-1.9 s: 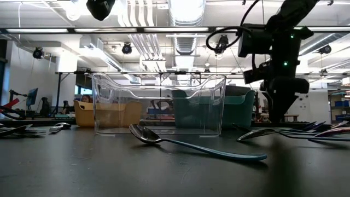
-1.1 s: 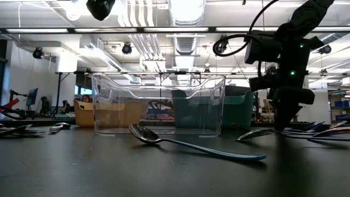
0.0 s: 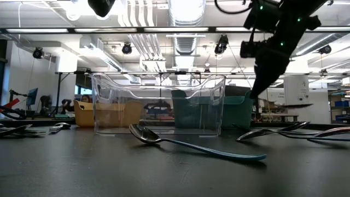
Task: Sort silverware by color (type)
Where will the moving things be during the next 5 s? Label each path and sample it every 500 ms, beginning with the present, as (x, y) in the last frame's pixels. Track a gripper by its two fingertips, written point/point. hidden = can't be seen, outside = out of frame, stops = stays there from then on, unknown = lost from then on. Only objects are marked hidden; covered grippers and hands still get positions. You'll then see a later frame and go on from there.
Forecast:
iridescent purple spoon: (271, 101) (240, 62) (215, 36) (189, 38) (162, 39) (155, 49) (151, 45) (153, 55) (157, 68) (158, 82) (159, 99)
robot's right gripper: (251, 98)/(251, 98) (225, 54)/(225, 54) (206, 25)/(206, 25) (182, 19)/(183, 19) (151, 24)/(152, 24) (144, 39)/(144, 39) (139, 33)/(139, 34) (131, 42)/(131, 42) (144, 62)/(144, 62) (143, 85)/(144, 85) (145, 103)/(145, 103)

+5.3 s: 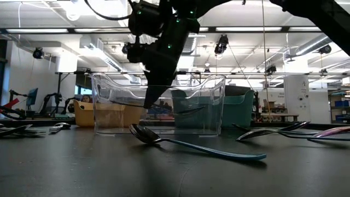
iridescent purple spoon: (159, 108) (162, 114) (163, 118) (159, 117) (159, 120) (159, 121) (159, 127) stops
robot's left gripper: outside outside outside outside outside outside outside outside outside outside (56, 36)/(56, 36)
robot's right gripper: (147, 107)/(147, 107) (148, 109)/(148, 109) (151, 116)/(151, 116) (146, 117)/(146, 117) (146, 123)/(146, 123) (147, 124)/(147, 124) (147, 114)/(147, 114) (154, 77)/(154, 77) (175, 47)/(174, 48) (191, 21)/(191, 22) (194, 18)/(193, 19)

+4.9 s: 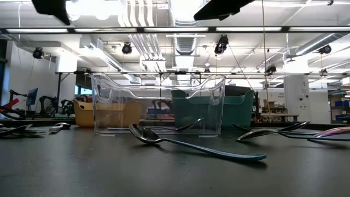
silver spoon: (14, 133) (14, 133) (14, 133) (14, 133) (14, 133) (14, 133) (14, 133) (14, 133) (15, 127) (16, 120) (17, 114)
robot's left gripper: (66, 27)/(66, 27) (26, 74)/(26, 74) (12, 90)/(12, 90) (10, 100)/(9, 100) (18, 106)/(6, 108) (15, 118)/outside (12, 129)/outside (7, 131)/outside (4, 132)/(3, 132) (8, 125)/(8, 125) (11, 112)/(11, 112)

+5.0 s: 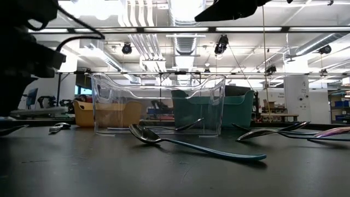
silver spoon: (17, 114) (22, 97) (34, 76) (69, 26) (102, 8) (133, 6) (158, 10) (173, 19) (178, 23) (181, 25) (180, 26)
robot's left gripper: (11, 112)/(11, 112) (16, 98)/(16, 98) (34, 79)/(34, 79) (82, 15)/(82, 15) outside outside outside outside outside (186, 0)/(186, 0) (169, 1)/(174, 1)
robot's right gripper: (194, 20)/(194, 20) (194, 20)/(194, 20) (194, 20)/(194, 20) (193, 20)/(193, 21) (192, 11)/(191, 12) outside outside outside outside outside outside

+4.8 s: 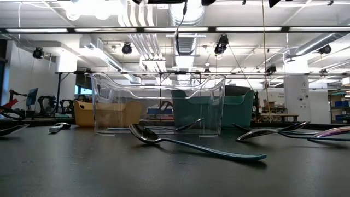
silver spoon: (180, 25) (181, 28) (178, 32) (177, 33) (166, 35) (140, 39) (126, 44) (129, 46) (130, 46) (131, 47) (143, 51)
robot's left gripper: outside (170, 10)/(177, 9) (176, 20)/(184, 18) (181, 22)/(182, 22) (172, 27)/(172, 26) (145, 40)/(145, 40) (128, 49)/(128, 49) (138, 45)/(138, 45) (138, 45)/(138, 45) (139, 46)/(139, 45) (139, 40)/(139, 39)
robot's right gripper: outside outside (177, 1)/(178, 2) (177, 0)/(178, 2) (178, 5)/(182, 9) (178, 17)/(183, 19) (176, 9)/(176, 18) (169, 13)/(168, 22) (158, 20)/(158, 26) (159, 24)/(159, 25) (164, 30)/(164, 31)

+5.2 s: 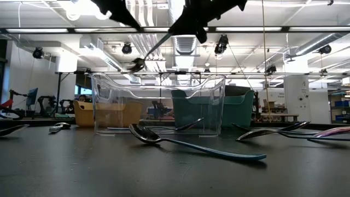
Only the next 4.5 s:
silver spoon: (150, 53) (183, 68) (198, 77) (200, 82) (200, 85) (200, 87) (203, 91) (205, 93) (205, 95) (205, 99)
robot's left gripper: (136, 25)/(137, 26) (140, 9)/(141, 8) (140, 30)/(142, 31) (131, 40)/(134, 42) stops
robot's right gripper: (169, 33)/(170, 34) (195, 50)/(196, 50) (218, 64)/(218, 65) (211, 71)/(211, 72) (205, 73)/(206, 74) (208, 76)/(209, 77) (211, 84)/(211, 85) (210, 82)/(211, 83) (212, 85)/(214, 87) (212, 85)/(214, 87)

